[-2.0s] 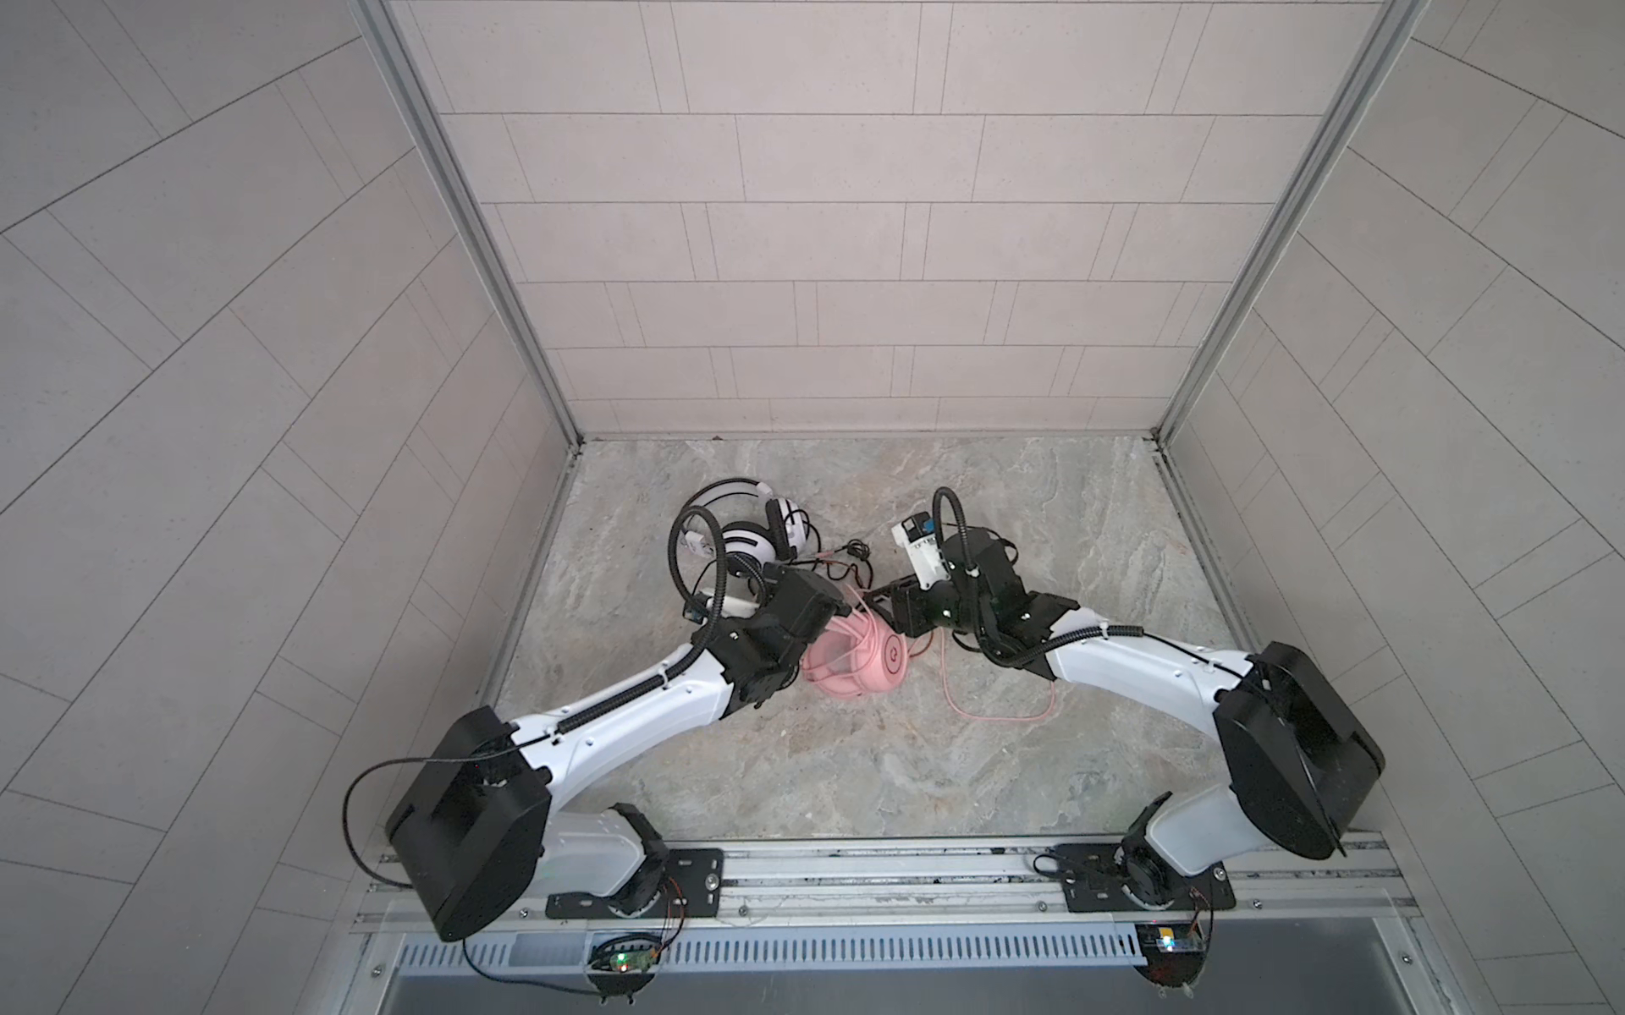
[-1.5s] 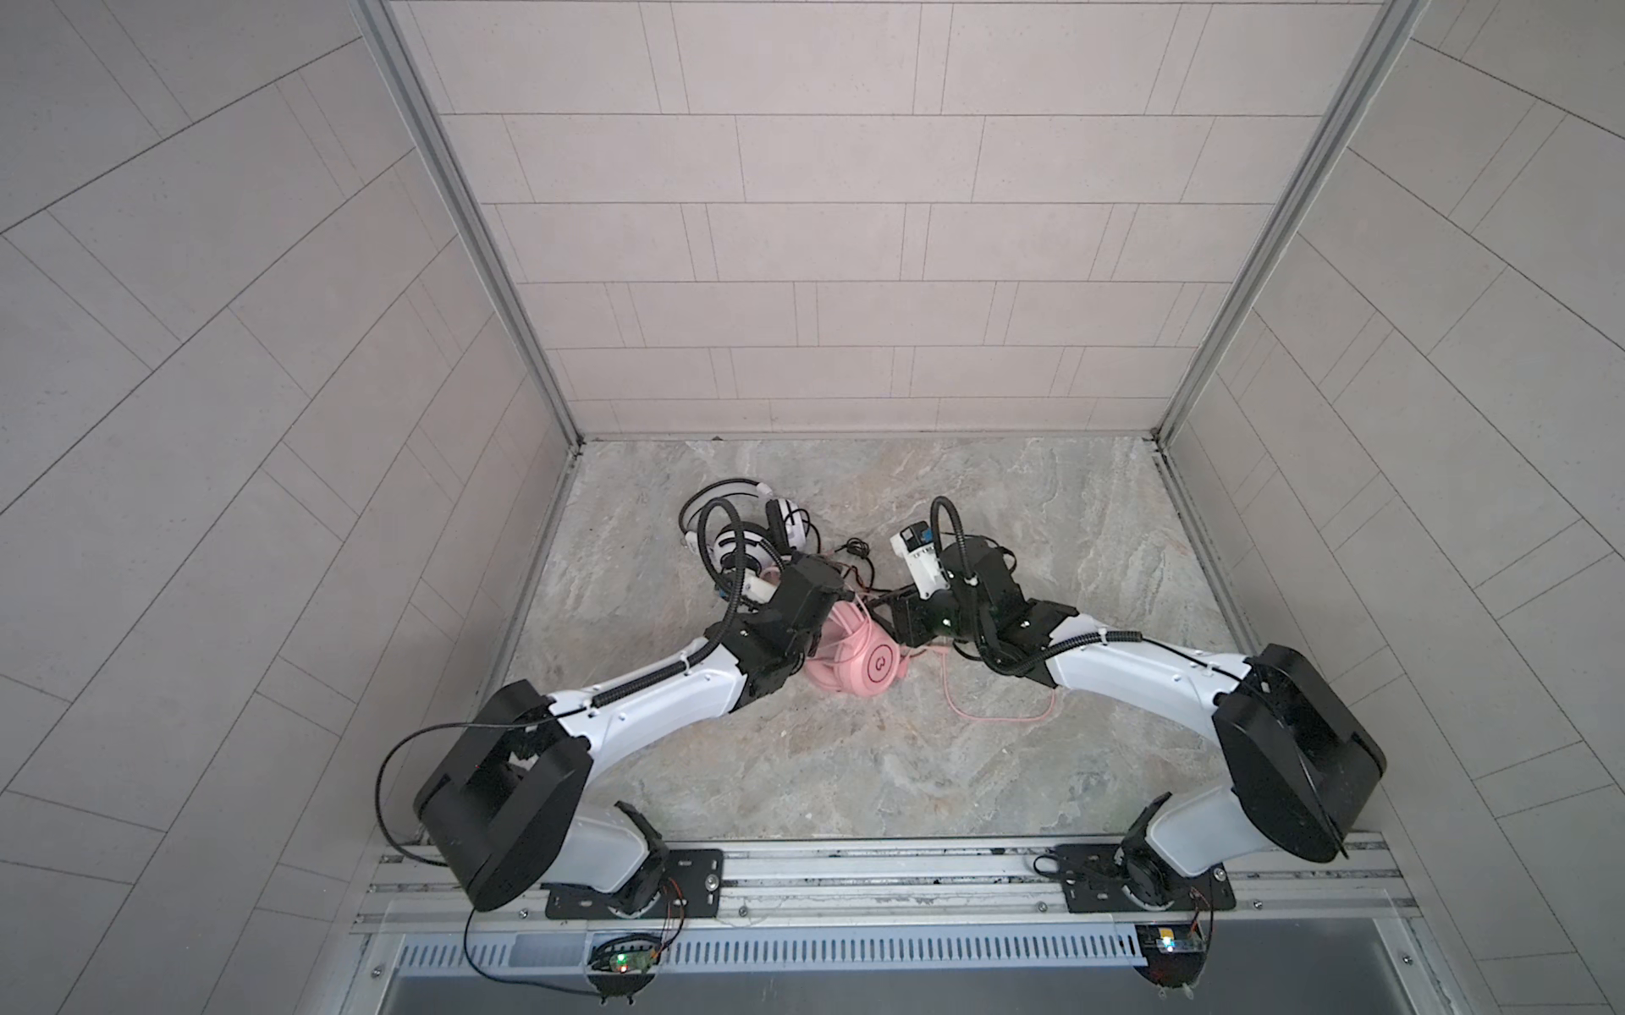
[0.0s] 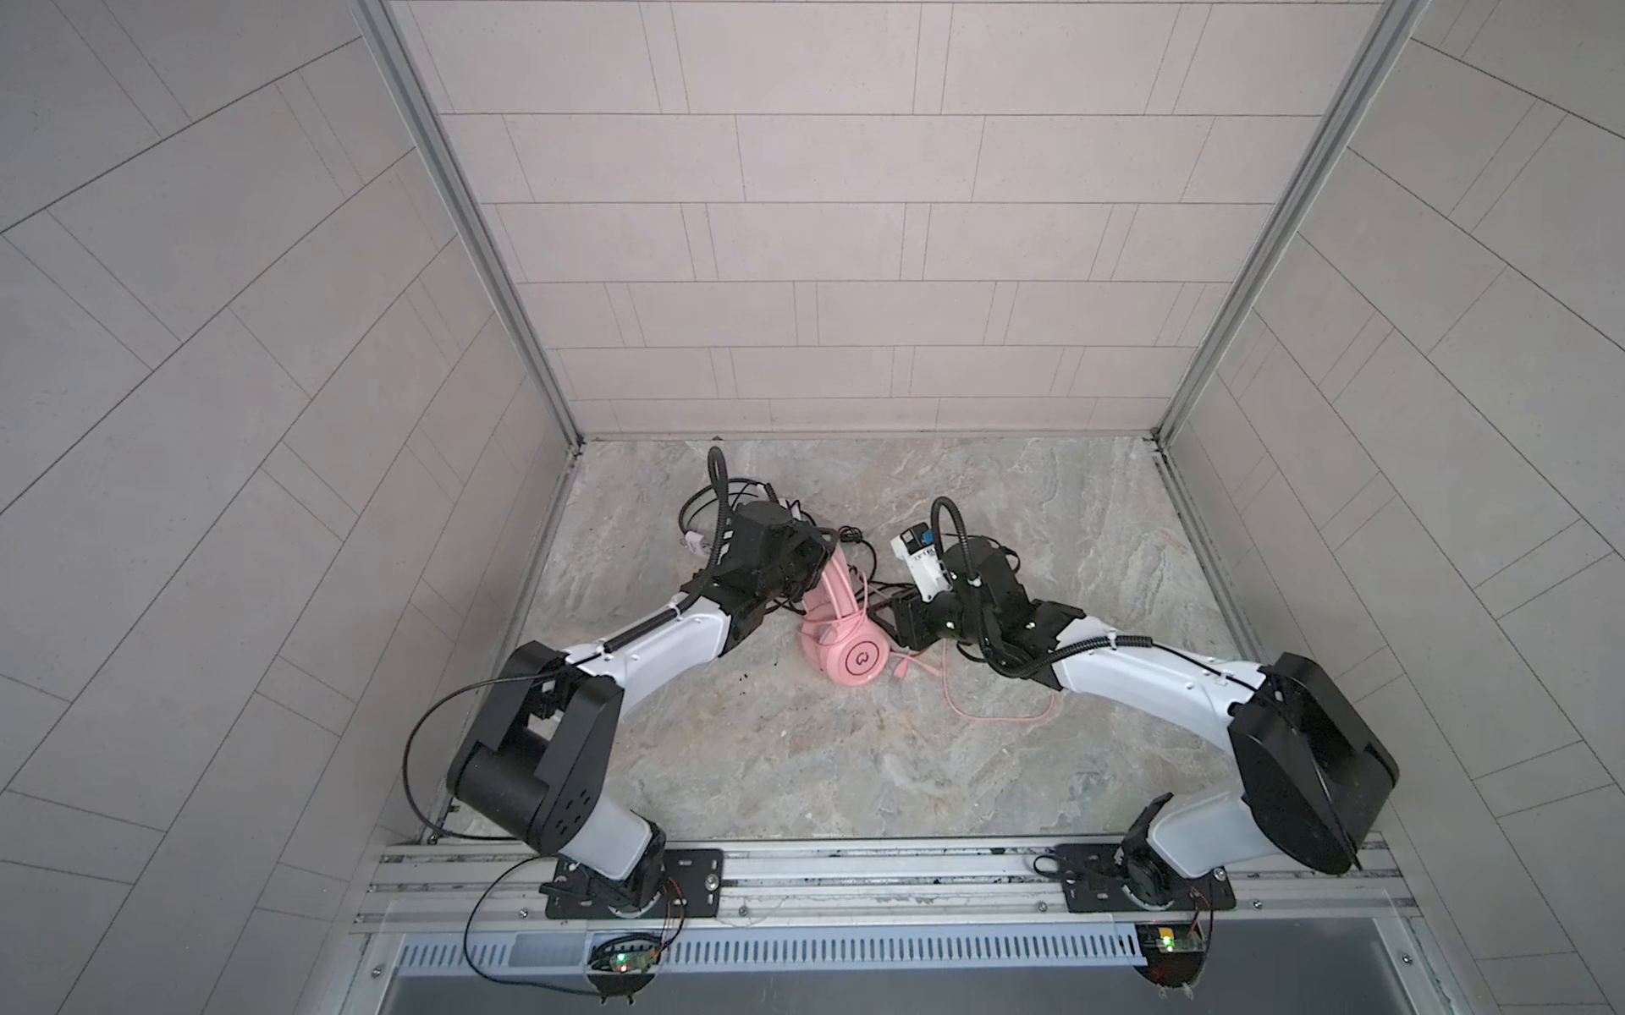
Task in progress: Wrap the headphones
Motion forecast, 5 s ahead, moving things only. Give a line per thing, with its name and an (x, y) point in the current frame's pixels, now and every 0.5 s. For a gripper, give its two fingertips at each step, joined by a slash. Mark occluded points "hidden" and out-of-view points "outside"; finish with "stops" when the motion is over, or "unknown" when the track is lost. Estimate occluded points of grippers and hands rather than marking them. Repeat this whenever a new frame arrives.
pink headphones with cable: (845, 627) (845, 601) (844, 576) (842, 562) (838, 566) (841, 586) (906, 561) (927, 492) (916, 452) (895, 433) (876, 451)
left gripper: (828, 556)/(840, 543) (845, 523)/(849, 512) (863, 489)/(858, 481) (871, 469)/(862, 462) (866, 469)/(858, 462) (866, 485)/(856, 477) (909, 441)/(899, 439) (889, 388)/(878, 391) (865, 354)/(855, 358) (857, 342)/(847, 345) (864, 365)/(854, 366)
right gripper: (866, 612)/(878, 601) (892, 620)/(906, 613) (919, 629)/(933, 625) (926, 634)/(940, 630) (904, 632)/(917, 627) (934, 502)/(942, 497) (904, 535)/(911, 530) (830, 543)/(838, 538) (808, 572)/(816, 567) (804, 578)/(812, 572) (840, 569)/(848, 564)

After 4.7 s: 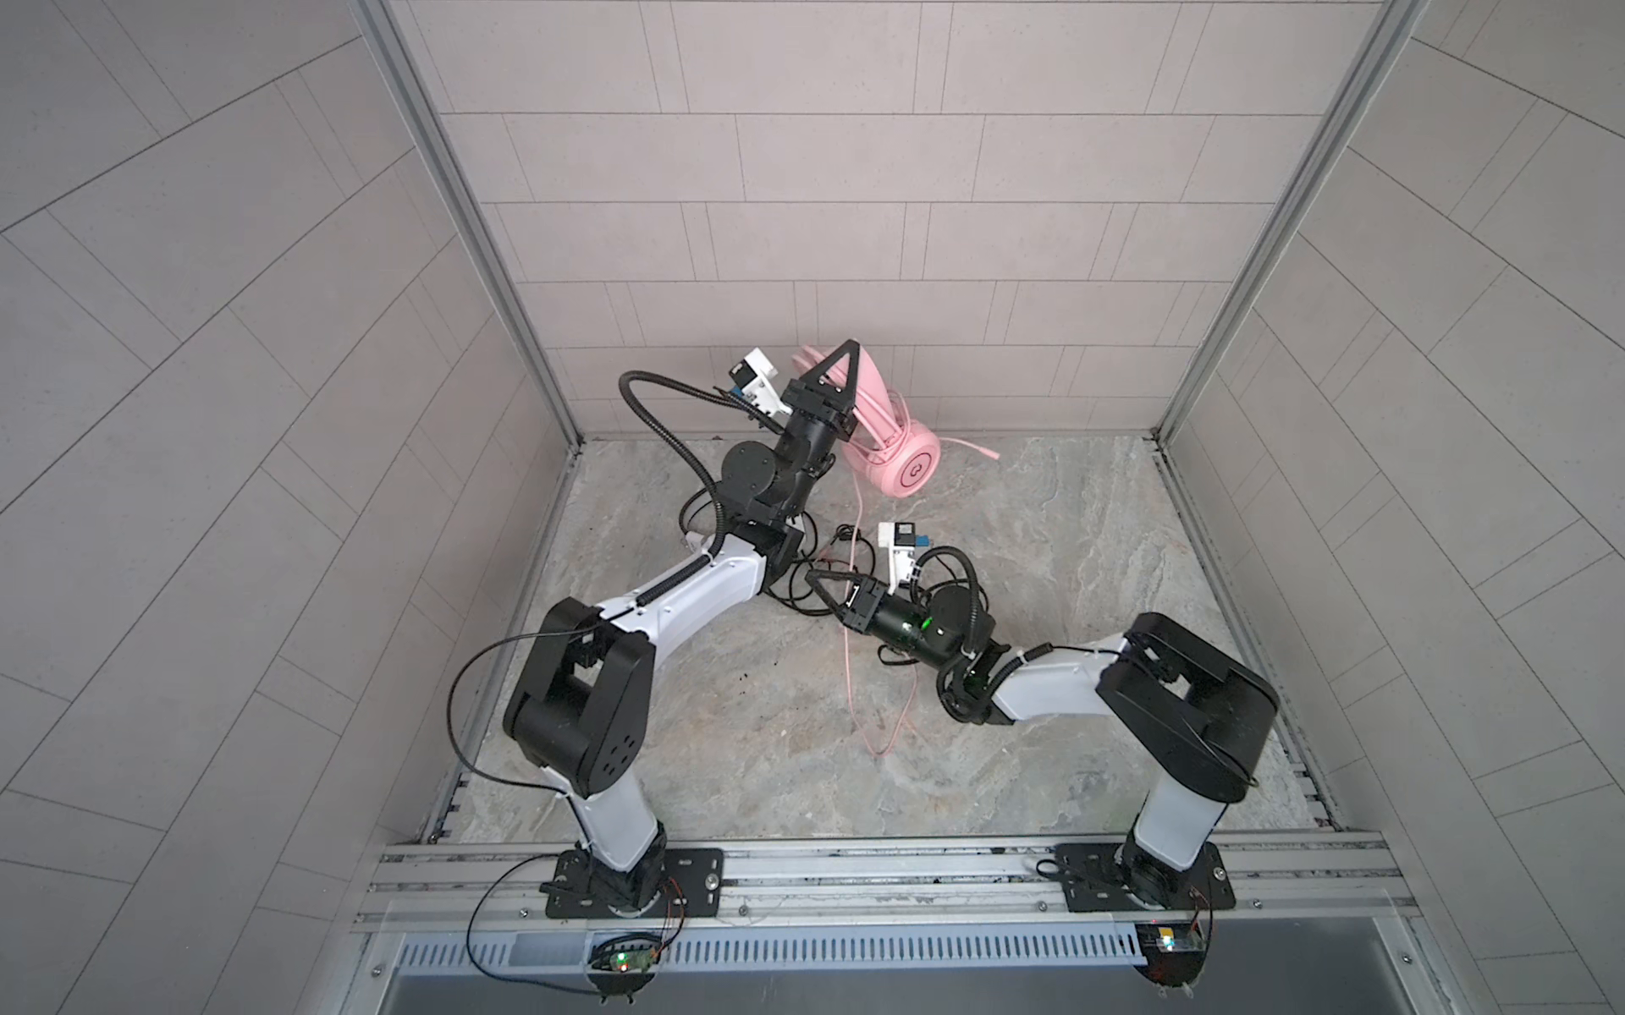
pink headphones with cable: (884, 431) (871, 464) (858, 497) (845, 530) (890, 552) (935, 518) (947, 481) (942, 465) (942, 458) (925, 466) (884, 484)
left gripper: (858, 343)/(848, 345) (867, 380)/(857, 380) (877, 417)/(867, 414) (886, 454)/(876, 449) (920, 466)/(910, 460) (942, 422)/(932, 417) (942, 382)/(932, 379) (935, 365)/(925, 364) (936, 358)/(926, 357) (923, 369)/(912, 369) (893, 396)/(883, 396)
right gripper: (807, 573)/(815, 568) (862, 567)/(869, 562) (916, 560)/(923, 555) (970, 553)/(978, 548) (947, 512)/(955, 507) (875, 502)/(883, 497) (884, 534)/(891, 529) (929, 576)/(936, 571) (907, 591)/(915, 586) (871, 589)/(879, 584) (845, 615)/(853, 610)

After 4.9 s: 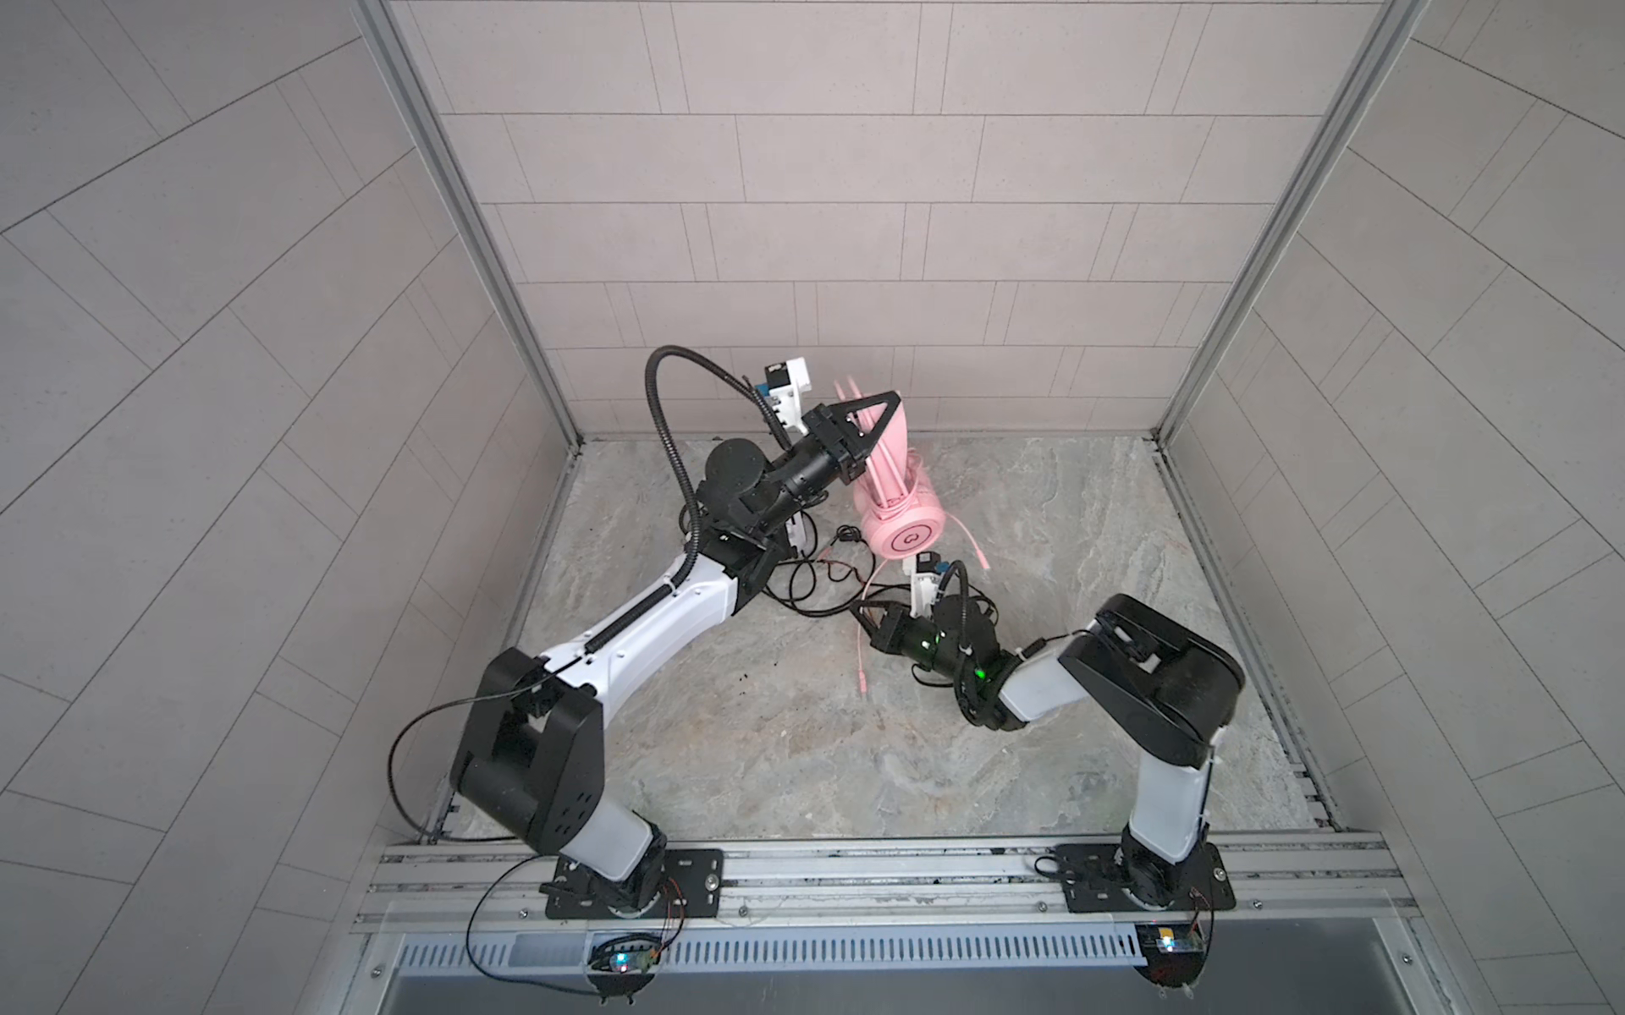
pink headphones with cable: (891, 485) (853, 480) (849, 560) (904, 566) (923, 524) (912, 471) (901, 419) (871, 459) (860, 588) (901, 633) (907, 612)
left gripper: (899, 396)/(889, 396) (868, 398)/(858, 396) (898, 480)/(888, 475) (942, 470)/(932, 465) (950, 427)/(940, 424) (930, 382)/(919, 382) (909, 337)/(899, 340) (899, 378)/(889, 376) (920, 525)/(910, 517) (965, 568)/(957, 558) (966, 539)/(956, 529)
right gripper: (851, 609)/(858, 604) (825, 637)/(833, 632) (979, 567)/(986, 562) (951, 518)/(958, 513) (893, 518)/(901, 513) (850, 536)/(858, 531) (807, 553)/(815, 548) (896, 591)/(904, 586) (995, 613)/(1004, 608) (985, 598)/(995, 595) (977, 597)/(989, 592)

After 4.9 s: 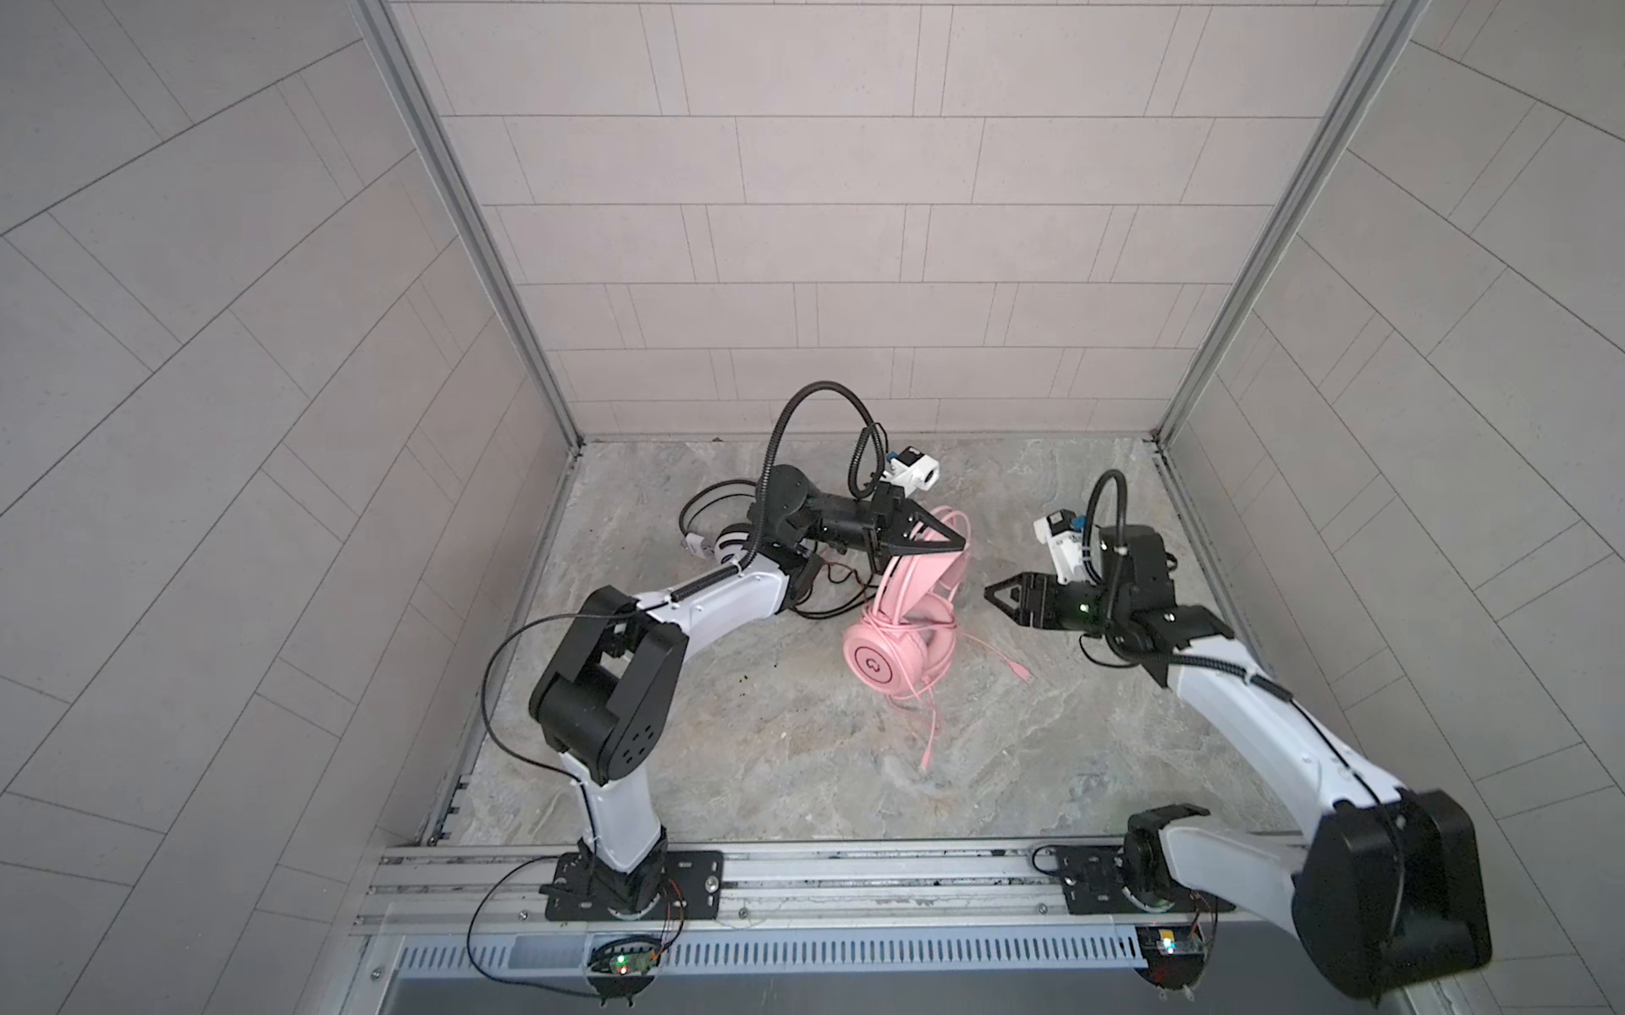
pink headphones with cable: (909, 619) (903, 599) (899, 589) (894, 582) (906, 589) (937, 604) (955, 619) (952, 625) (936, 626) (903, 622) (847, 552)
left gripper: (967, 546)/(957, 535) (960, 526)/(950, 517) (952, 513)/(942, 505) (950, 508)/(940, 500) (932, 492)/(919, 487) (894, 452)/(866, 442) (876, 591)/(896, 573) (899, 609)/(923, 589) (875, 597)/(893, 588) (847, 590)/(862, 584) (779, 531)/(788, 518)
right gripper: (983, 594)/(995, 589) (954, 591)/(971, 585) (927, 579)/(950, 571) (907, 563)/(927, 553) (922, 543)/(934, 533) (945, 561)/(955, 553) (967, 584)/(978, 579) (963, 589)/(973, 584) (956, 589)/(969, 583) (962, 580)/(977, 570) (977, 628)/(990, 620)

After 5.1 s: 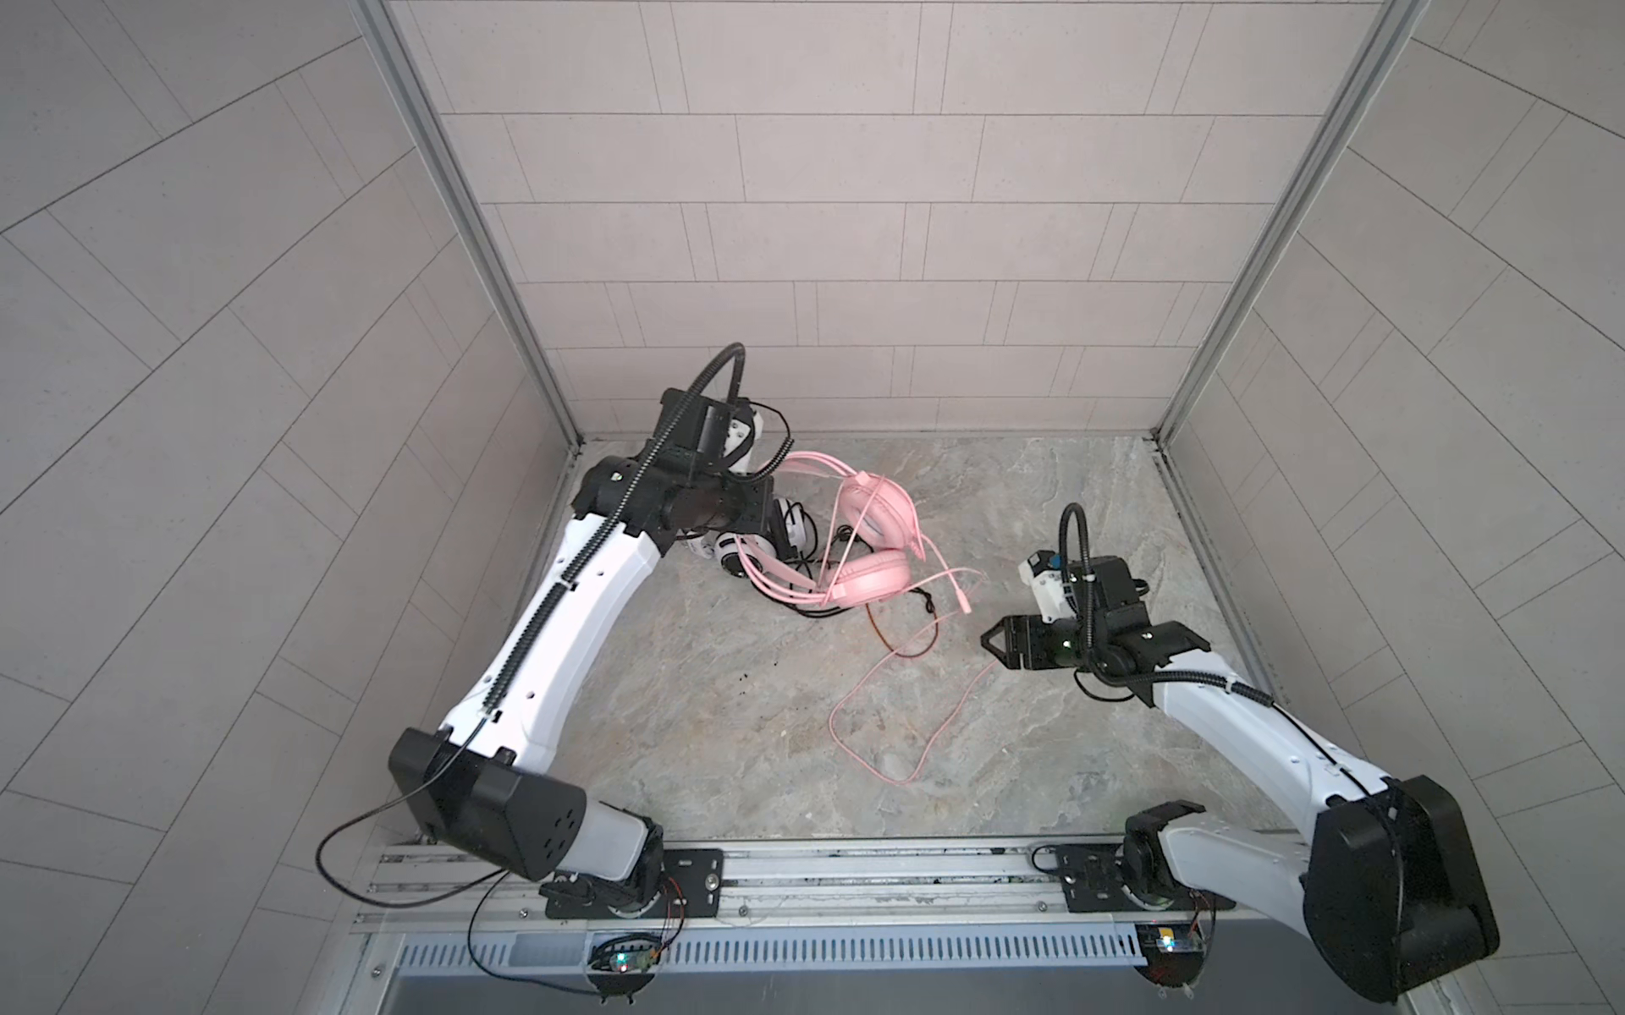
pink headphones with cable: (835, 535) (851, 515) (815, 494) (813, 526) (875, 638) (891, 624) (909, 403) (835, 367) (836, 438) (890, 535) (908, 609)
left gripper: (764, 518)/(772, 502) (772, 495)/(780, 480) (738, 481)/(746, 468) (741, 513)/(750, 501) (812, 600)/(823, 592) (838, 573)/(830, 563) (843, 401)/(835, 406) (774, 386)/(772, 388) (778, 456)/(786, 445) (835, 525)/(840, 513) (861, 576)/(859, 563)
right gripper: (980, 639)/(993, 632) (947, 601)/(967, 596) (981, 527)/(993, 521) (1033, 432)/(1041, 427) (1053, 320)/(1060, 315) (1000, 475)/(1008, 472) (980, 581)/(988, 584) (969, 654)/(978, 657) (1001, 637)/(1012, 640) (1012, 528)/(1021, 530) (958, 502)/(966, 499)

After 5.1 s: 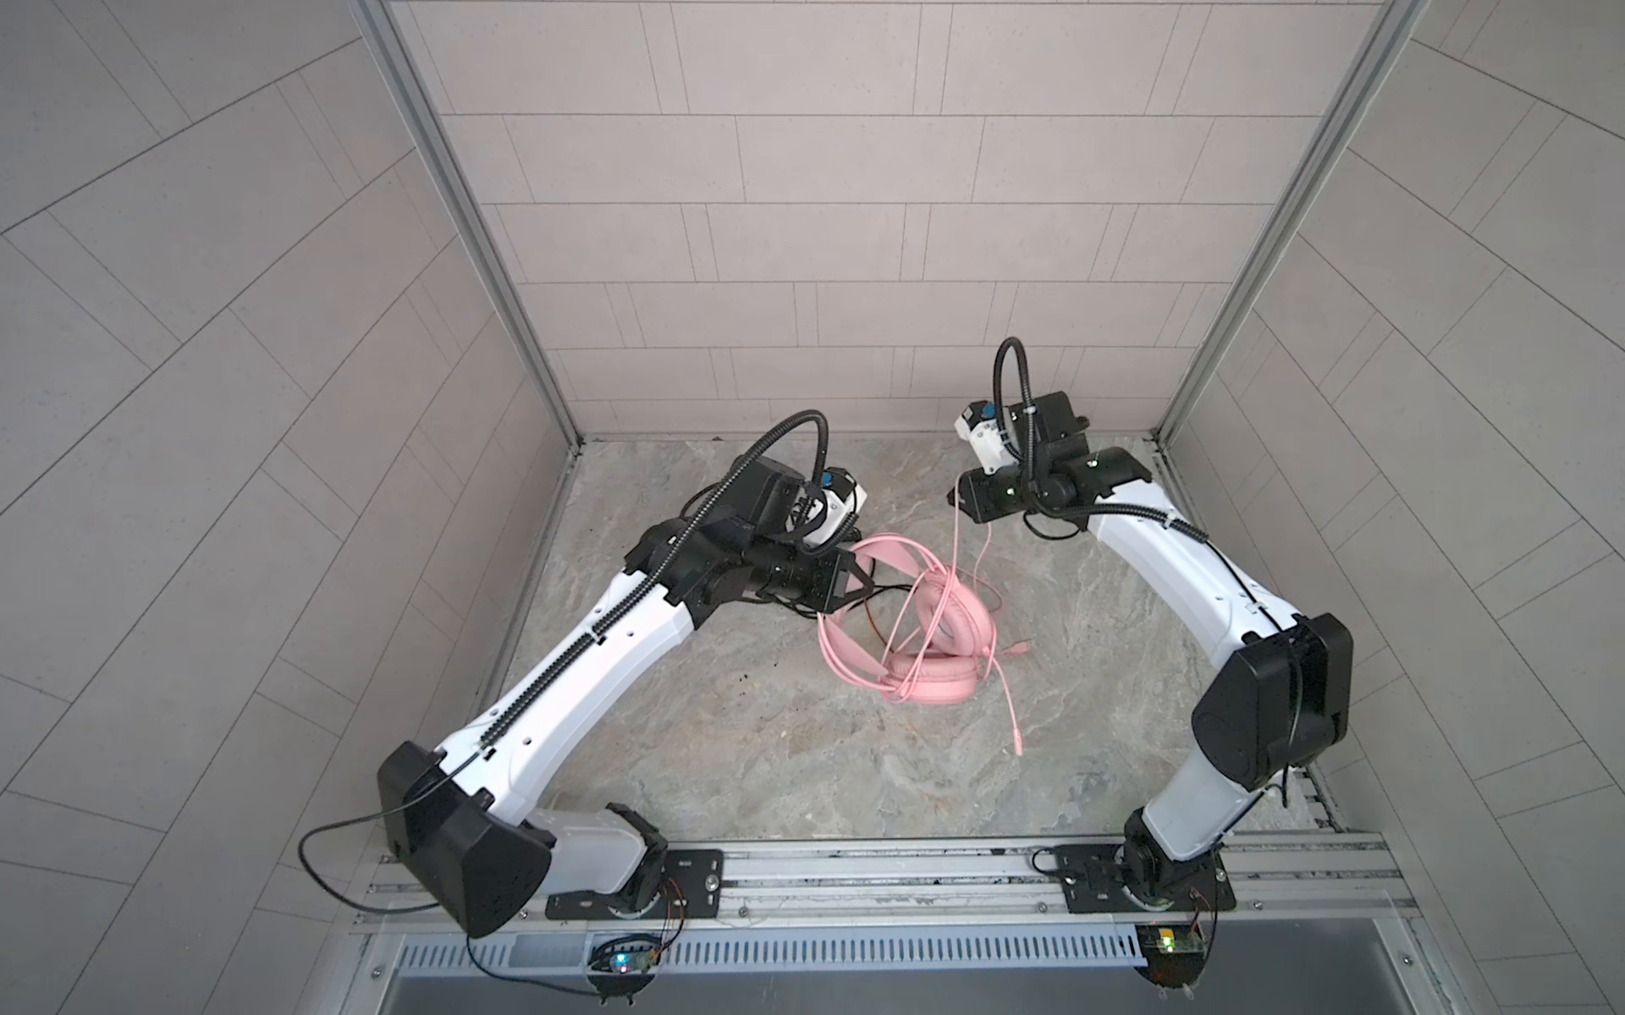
pink headphones with cable: (911, 624) (923, 554) (932, 462) (856, 373) (884, 446) (912, 518) (940, 552) (963, 538) (957, 475) (903, 400) (871, 355)
left gripper: (866, 586)/(863, 573) (876, 523)/(868, 521) (868, 442)/(861, 449) (810, 373)/(802, 383) (835, 431)/(829, 441) (863, 490)/(858, 496) (897, 519)/(888, 515) (919, 501)/(909, 500) (906, 441)/(896, 446) (852, 375)/(844, 383) (820, 335)/(812, 345)
right gripper: (947, 497)/(955, 492) (913, 523)/(921, 518) (891, 548)/(899, 543) (868, 622)/(876, 617) (955, 564)/(962, 564) (1018, 509)/(1026, 514) (990, 475)/(997, 476) (950, 463)/(958, 458) (898, 505)/(906, 500) (883, 541)/(890, 536) (873, 563)/(881, 558)

